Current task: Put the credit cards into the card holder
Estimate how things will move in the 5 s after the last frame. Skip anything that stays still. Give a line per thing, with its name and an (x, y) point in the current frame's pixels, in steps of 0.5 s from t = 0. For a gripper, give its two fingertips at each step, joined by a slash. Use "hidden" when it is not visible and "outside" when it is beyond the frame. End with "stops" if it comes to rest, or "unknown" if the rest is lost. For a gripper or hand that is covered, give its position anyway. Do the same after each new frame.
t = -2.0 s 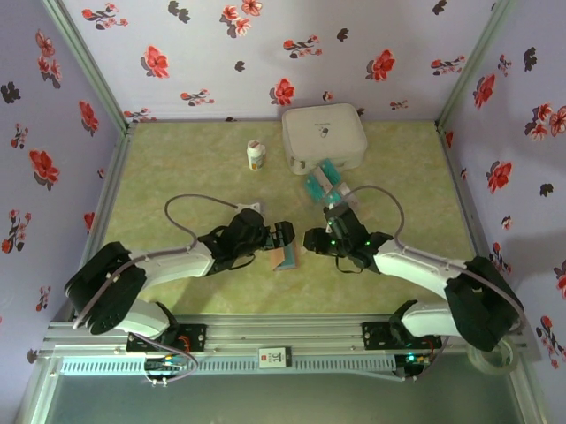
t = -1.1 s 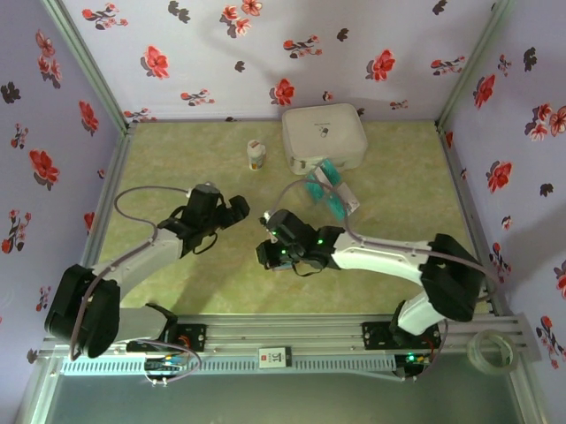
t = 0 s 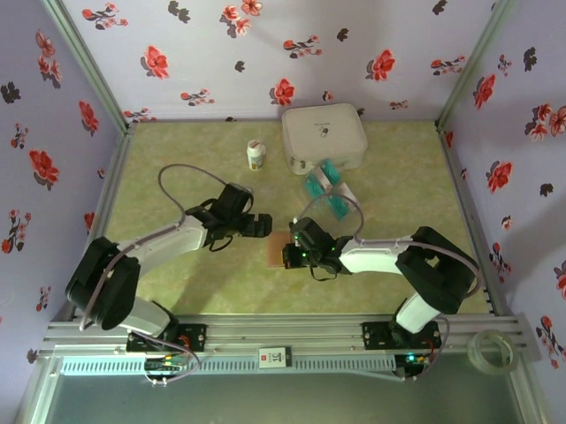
robot's left gripper: (237, 222)/(266, 224) (244, 230)/(272, 236) (239, 229)/(268, 237) stops
robot's right gripper: (286, 256)/(286, 256) (286, 255)/(286, 255) (285, 253)/(295, 253) (294, 230)/(325, 226) (301, 232)/(332, 227) (307, 231)/(322, 229) (299, 231)/(308, 231) (300, 232)/(305, 232) (300, 232)/(300, 232) (289, 231)/(289, 231) (283, 233)/(283, 233)

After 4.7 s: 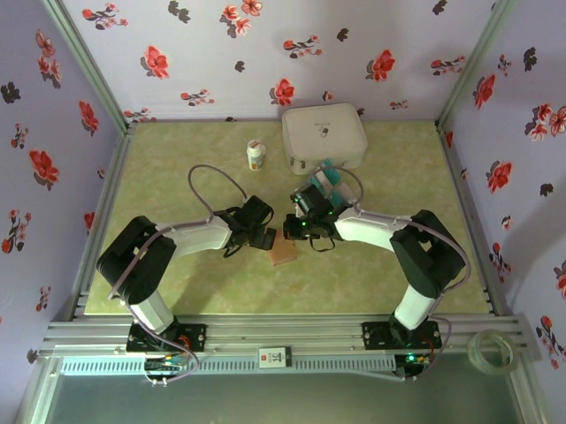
robot's left gripper: (238, 229)/(267, 237) (238, 229)/(267, 237) (239, 229)/(267, 237) (239, 229)/(268, 237) (239, 229)/(267, 237) (239, 229)/(267, 237) (239, 230)/(268, 237) (239, 230)/(268, 237) (239, 230)/(268, 237) (230, 218)/(259, 224) (197, 182)/(230, 180)
robot's right gripper: (287, 231)/(287, 231) (282, 236)/(282, 236) (282, 238)/(282, 238) (283, 238)/(283, 238) (282, 239)/(282, 239) (281, 240)/(281, 240) (281, 241)/(281, 241) (281, 242)/(281, 242) (281, 242)/(281, 242) (270, 249)/(284, 248) (282, 220)/(312, 216)

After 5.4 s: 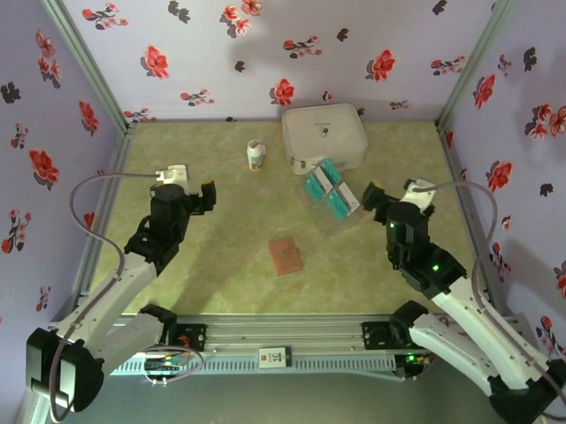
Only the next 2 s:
robot's left gripper: (170, 183)/(205, 181) (134, 199)/(167, 191) (155, 200)/(186, 198) stops
robot's right gripper: (378, 183)/(413, 196) (425, 182)/(454, 202) (403, 201)/(432, 214) (391, 194)/(420, 204) (390, 193)/(419, 203)

